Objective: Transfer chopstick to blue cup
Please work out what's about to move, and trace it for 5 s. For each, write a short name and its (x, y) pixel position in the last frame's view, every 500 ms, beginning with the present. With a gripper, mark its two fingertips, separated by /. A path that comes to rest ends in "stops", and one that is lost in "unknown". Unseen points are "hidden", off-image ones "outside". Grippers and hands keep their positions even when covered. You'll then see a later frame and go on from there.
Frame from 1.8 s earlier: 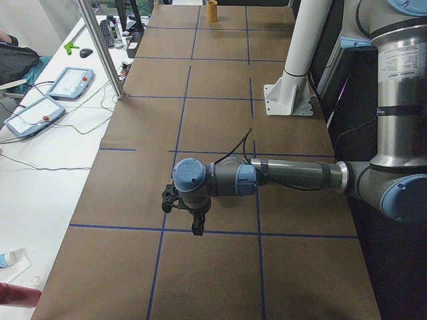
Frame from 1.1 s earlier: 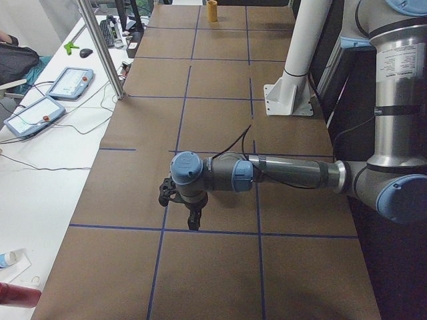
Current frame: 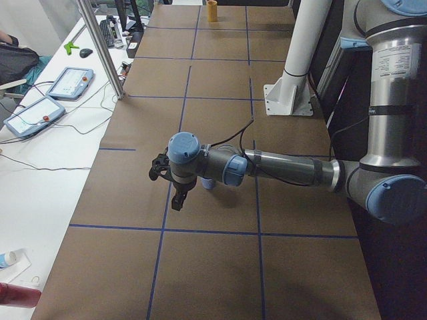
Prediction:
blue cup: (209, 177) (209, 177) (209, 177) (209, 177) (208, 165) (205, 134) (203, 103) (210, 91) (213, 90) stops
robot's left gripper: (180, 205)/(190, 184) (193, 186)/(198, 167) (206, 189)/(209, 171) (210, 190)/(212, 175) (209, 178)/(209, 176) (199, 146)/(199, 145) (201, 106)/(201, 106) (212, 90)/(212, 90) (215, 93)/(215, 93) (215, 95)/(215, 94) (215, 95)/(214, 88)

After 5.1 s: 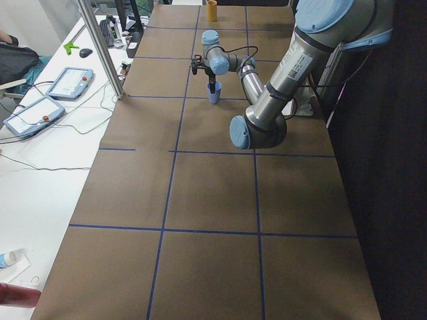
robot's left gripper: (213, 93)/(213, 84) (202, 105)/(205, 92) (179, 151)/(189, 137) (176, 216)/(188, 196) (190, 240)/(201, 217) stops
robot's right gripper: (222, 2)/outside (222, 3)/outside (225, 2)/outside outside outside outside outside (204, 0)/outside outside outside outside

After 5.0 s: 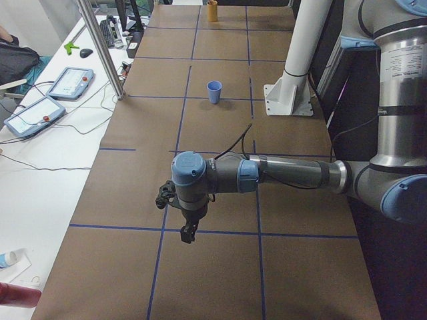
pink chopstick: hidden hidden hidden hidden hidden (198, 43) (203, 53) (208, 63) (210, 69) (212, 75) (211, 80)
robot's left gripper: (192, 239)/(203, 216) (197, 241)/(206, 217) (202, 245)/(208, 220) (205, 246)/(210, 221) (201, 237)/(204, 212) (199, 232)/(202, 207) stops
robot's right gripper: outside outside outside outside (187, 6)/(187, 6) (189, 28)/(189, 28) (196, 45)/(196, 44) (198, 47)/(198, 47) (201, 55)/(201, 54) (204, 62)/(204, 62) (206, 66)/(206, 65)

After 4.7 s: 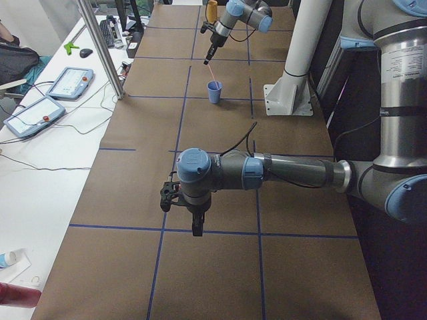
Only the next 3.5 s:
pink chopstick: (213, 77) (209, 81) (206, 84) stops
robot's right gripper: (205, 64)/(206, 64) (205, 67)/(206, 65) (201, 64)/(204, 57) (196, 49)/(197, 40) (193, 32)/(192, 24) (205, 16)/(202, 10) (221, 10)/(219, 3) (223, 9)/(222, 3)

